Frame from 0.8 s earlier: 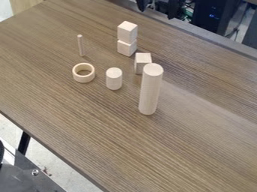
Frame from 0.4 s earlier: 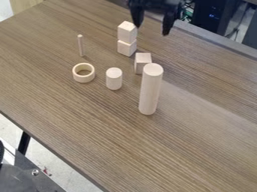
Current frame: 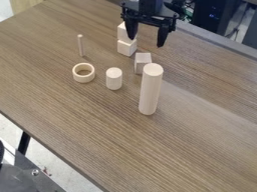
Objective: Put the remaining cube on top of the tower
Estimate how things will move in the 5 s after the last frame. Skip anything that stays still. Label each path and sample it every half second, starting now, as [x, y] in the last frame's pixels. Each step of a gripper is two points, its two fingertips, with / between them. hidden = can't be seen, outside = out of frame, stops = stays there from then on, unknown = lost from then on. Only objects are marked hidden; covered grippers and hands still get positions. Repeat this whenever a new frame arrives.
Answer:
wooden cube: [143, 63] [143, 63] [143, 63] [143, 63] [143, 63] [144, 63] [144, 55] [143, 33] [143, 11] [139, 4] [139, 5]
black robot gripper: [132, 40]/[159, 47] [132, 44]/[160, 49] [132, 49]/[160, 52] [131, 54]/[159, 56] [131, 57]/[159, 58] [133, 63]/[158, 64] [134, 58]/[156, 59] [133, 36]/[154, 37] [133, 13]/[153, 16] [130, 6]/[149, 9] [129, 5]/[147, 11]

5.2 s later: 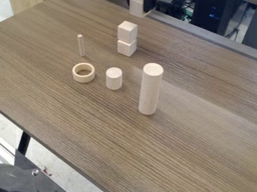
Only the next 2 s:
wooden cube: [139, 6] [133, 6] [130, 12] [127, 16] [126, 18]
black robot gripper: [130, 6]/[146, 12] [124, 7]/[140, 13] [121, 11]/[137, 18] [117, 17]/[134, 24] [115, 21]/[133, 28]

